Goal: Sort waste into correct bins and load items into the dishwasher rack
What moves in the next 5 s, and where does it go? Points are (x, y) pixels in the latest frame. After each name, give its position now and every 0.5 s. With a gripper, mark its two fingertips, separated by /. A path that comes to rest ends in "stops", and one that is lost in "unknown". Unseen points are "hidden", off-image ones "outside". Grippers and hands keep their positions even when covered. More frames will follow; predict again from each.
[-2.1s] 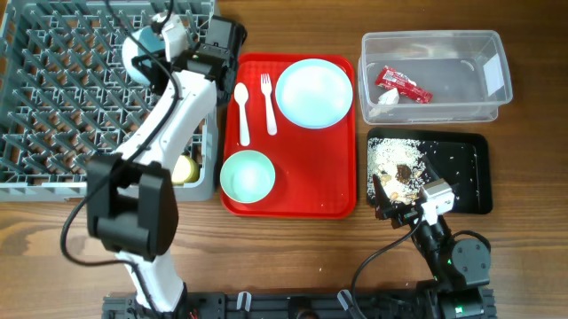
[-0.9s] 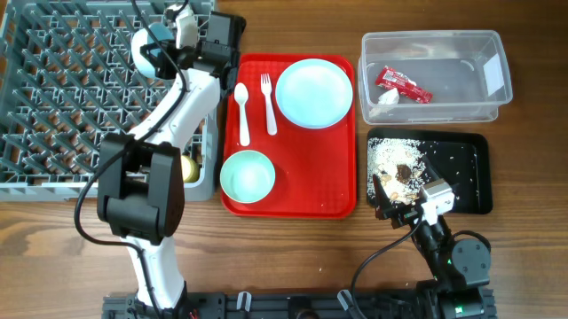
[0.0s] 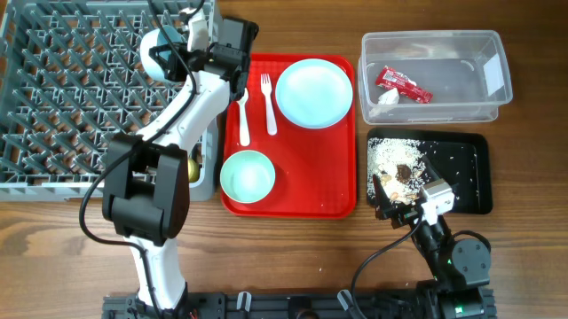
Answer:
light blue bowl: (163, 54) (159, 49) (152, 42) (147, 46) (141, 51) (149, 56) (161, 60) (172, 60) stops
robot's left gripper: (151, 52)/(151, 52) (149, 46)/(149, 46) (142, 40)/(142, 40) (141, 40)/(141, 40) (131, 45)/(131, 45) (145, 51)/(145, 51) (160, 53)/(160, 53) (173, 48)/(194, 54) (189, 72)/(206, 71) (157, 50)/(157, 50) (175, 61)/(175, 61)

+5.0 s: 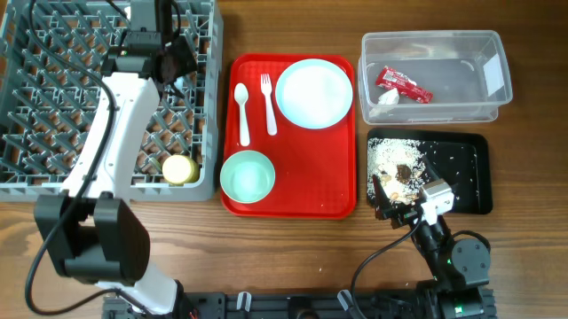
mint green bowl: (248, 176) (248, 176) (248, 176) (248, 177) (249, 178) (249, 180) (265, 183) stops
robot's left gripper: (175, 61)/(175, 61) (198, 103)/(212, 100) (231, 163)/(252, 161) (272, 184)/(286, 184) (273, 186)/(281, 187) (269, 179)/(281, 180) (291, 189)/(299, 190) (245, 176)/(262, 176) (238, 184)/(241, 183) (247, 179)/(253, 178) (247, 184)/(247, 184)

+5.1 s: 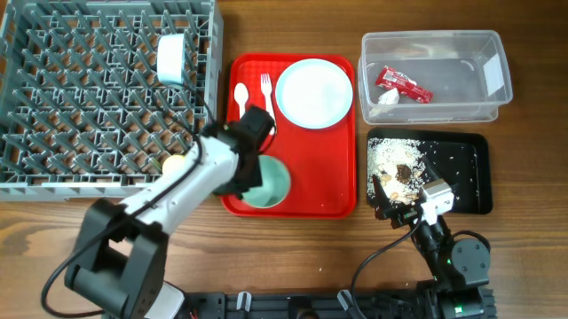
mint green bowl: (264, 182) (211, 160) (158, 139) (116, 123) (118, 125) (114, 124) (117, 122) (116, 120) (118, 119) (129, 124) (139, 128)
robot's left gripper: (236, 187)/(236, 187) (146, 101)/(146, 101) (103, 119)/(103, 119) (109, 135)/(109, 135) (111, 133)/(111, 133) (104, 131)/(104, 131) (107, 131)/(107, 131) (107, 125)/(107, 125) (109, 121)/(109, 121) (122, 127)/(122, 127) (125, 133)/(162, 137)

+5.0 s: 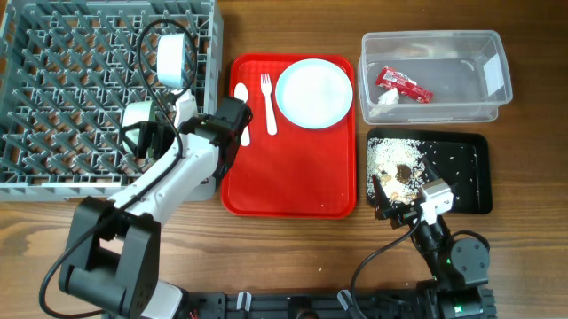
white plastic fork: (269, 104) (269, 104) hidden hidden (269, 104) hidden (269, 104) (269, 104) hidden (254, 122) hidden
robot's left gripper: (123, 133)/(159, 136) (183, 113)/(234, 112) (259, 112)/(296, 115) (280, 126)/(301, 125) (287, 135)/(295, 135) (282, 113)/(301, 112) (253, 110)/(270, 107) (259, 104)/(272, 102) (262, 109)/(263, 109) (257, 129)/(257, 129) (224, 116)/(224, 116)

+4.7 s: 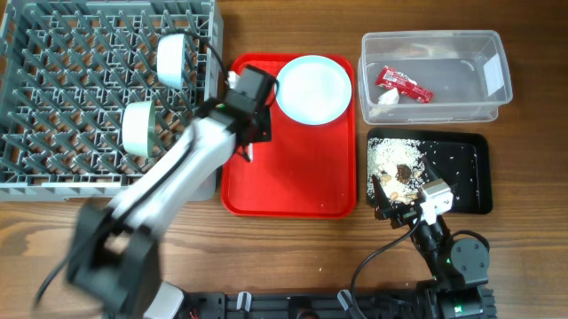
white plastic fork: (248, 130) hidden hidden hidden hidden hidden hidden hidden hidden hidden (192, 123)
white plastic spoon: hidden hidden (242, 113) (242, 113) hidden (242, 113) (258, 122) hidden hidden hidden (204, 122)
robot's left gripper: (250, 126)/(250, 126) (208, 111)/(208, 111) (194, 99)/(194, 99) (208, 99)/(224, 102) (237, 108)/(253, 108) (241, 116)/(253, 115) (260, 123)/(261, 123) (216, 104)/(217, 104) (187, 105)/(188, 105) (199, 101)/(217, 103) (268, 89)/(285, 86)

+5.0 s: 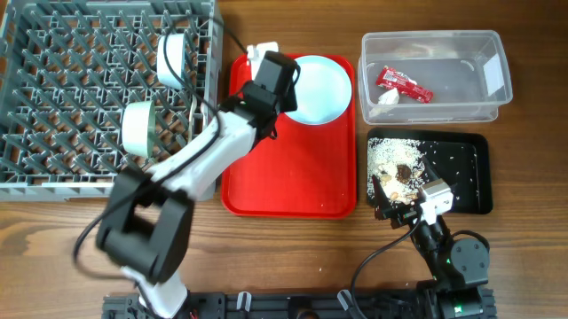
light blue plate: (313, 90) (301, 113) (269, 122) (167, 78) (113, 57) (83, 51) (79, 52) (94, 50) (95, 62) (94, 68) (93, 72)
robot's left gripper: (268, 89)/(285, 86) (276, 124)/(277, 124) (239, 126)/(239, 126) (102, 99)/(102, 99) (87, 70)/(87, 70) (40, 51)/(41, 51) (43, 52)/(43, 52) (62, 41)/(62, 41) (47, 46)/(47, 46) (45, 45)/(54, 46) (42, 55)/(62, 56)

